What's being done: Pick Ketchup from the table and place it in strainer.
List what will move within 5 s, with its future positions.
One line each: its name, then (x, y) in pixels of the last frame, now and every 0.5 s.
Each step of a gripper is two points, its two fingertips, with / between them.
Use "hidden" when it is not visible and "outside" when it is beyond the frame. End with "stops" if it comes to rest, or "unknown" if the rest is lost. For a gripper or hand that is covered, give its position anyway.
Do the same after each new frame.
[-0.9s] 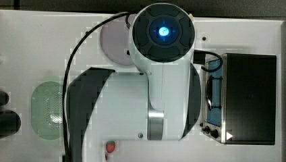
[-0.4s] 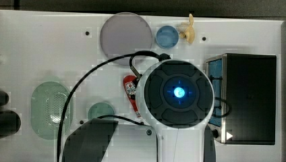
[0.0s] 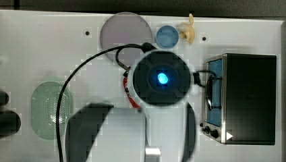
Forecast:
red ketchup bottle: (134, 94) hidden hidden hidden hidden (128, 95) (103, 98) (77, 101) (55, 104) (54, 108) (55, 108)
gripper: (161, 96)/(136, 80) (147, 89)/(125, 89) (145, 87)/(125, 91) (143, 88)/(124, 92) (141, 93)/(126, 96) (142, 88)/(129, 91) (142, 88)/(127, 91) (105, 74)/(86, 78) (55, 101)/(38, 103) (50, 109)/(35, 109) (59, 106)/(38, 105)

